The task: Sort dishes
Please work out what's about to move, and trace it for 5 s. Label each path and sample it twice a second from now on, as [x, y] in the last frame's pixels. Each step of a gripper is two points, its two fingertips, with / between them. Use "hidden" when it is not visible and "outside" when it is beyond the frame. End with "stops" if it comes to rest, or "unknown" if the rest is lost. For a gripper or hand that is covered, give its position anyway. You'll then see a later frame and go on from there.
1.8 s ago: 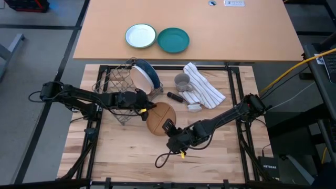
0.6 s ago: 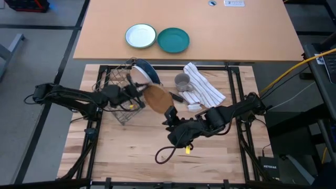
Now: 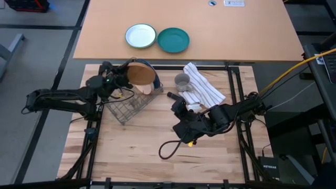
wooden divided plate: [141, 74] [139, 72] [139, 77] [139, 77] [138, 78] [138, 79] [139, 80] [141, 83] [143, 86] [144, 89] [143, 91]
wire dish rack: [128, 91] [129, 88] [129, 88] [129, 88] [129, 88] [129, 88] [130, 89] [134, 93] [136, 98] [135, 102] [135, 103]
dark blue plate: [146, 74] [145, 70] [145, 70] [145, 70] [145, 70] [145, 70] [146, 70] [152, 73] [152, 76] [150, 79] [149, 80]
white plate: [142, 79] [142, 76] [142, 76] [142, 76] [142, 76] [142, 76] [143, 76] [148, 78] [149, 83] [147, 86] [146, 87]
pale pink plate: [140, 81] [140, 78] [140, 78] [140, 78] [140, 78] [140, 78] [141, 78] [146, 81] [147, 85] [146, 88] [145, 90]
robot's left gripper: [129, 63]/[129, 63] [130, 62]/[130, 62] [134, 67]/[134, 67] [133, 66]/[133, 66] [133, 68]/[133, 68] [133, 69]/[133, 69] [133, 69]/[133, 69] [136, 71]/[136, 71] [139, 75]/[139, 75] [141, 78]/[141, 78] [141, 79]/[141, 79]
robot's right gripper: [174, 114]/[172, 109] [179, 110]/[176, 106] [168, 104]/[166, 99] [148, 104]/[146, 99] [145, 102]/[143, 98] [144, 104]/[142, 100] [144, 101]/[143, 101] [150, 103]/[150, 103] [153, 109]/[152, 109] [153, 112]/[153, 112] [153, 112]/[153, 112]

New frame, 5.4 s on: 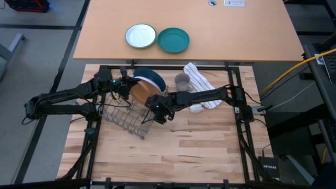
robot's left gripper: [140, 80]/[140, 80] [140, 81]/[140, 81] [139, 81]/[139, 81] [142, 85]/[142, 85] [146, 86]/[146, 86] [145, 88]/[145, 88] [145, 88]/[145, 88] [143, 89]/[143, 89] [143, 88]/[143, 91] [143, 85]/[144, 90] [131, 78]/[134, 84]
robot's right gripper: [154, 113]/[151, 111] [155, 113]/[151, 111] [162, 109]/[158, 106] [163, 110]/[159, 107] [164, 110]/[161, 107] [165, 110]/[162, 107] [165, 110]/[162, 108] [165, 110]/[162, 108] [165, 110]/[161, 107] [165, 110]/[161, 107] [170, 101]/[167, 98]

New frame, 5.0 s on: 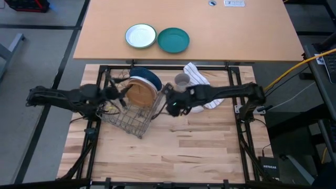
wooden divided plate: [140, 94] [140, 94] [140, 94] [140, 93] [141, 92] [142, 90] [143, 88] stops
wire dish rack: [133, 103] [133, 103] [133, 103] [134, 102] [136, 101] [138, 99] [139, 97] stops
dark blue plate: [145, 80] [145, 80] [145, 80] [146, 79] [147, 78] [149, 77] [151, 75] stops
white plate: [143, 87] [143, 87] [143, 87] [144, 86] [145, 85] [146, 83] [148, 81] stops
pale pink plate: [142, 90] [142, 90] [142, 90] [143, 89] [144, 88] [145, 86] [146, 83] stops
robot's left gripper: [131, 78]/[134, 84] [119, 94]/[119, 100] [118, 114]/[115, 120] [122, 123]/[118, 128] [124, 120]/[121, 126] [128, 110]/[127, 116] [129, 101]/[129, 107] [127, 99]/[128, 106] [123, 101]/[123, 107] [122, 106]/[120, 112] [125, 108]/[123, 114]
robot's right gripper: [170, 101]/[167, 98] [185, 86]/[183, 81] [188, 88]/[188, 83] [188, 98]/[187, 93] [187, 99]/[187, 94] [187, 99]/[187, 93] [187, 99]/[187, 94] [188, 101]/[187, 96] [190, 105]/[189, 100] [194, 103]/[194, 97] [201, 100]/[201, 95]

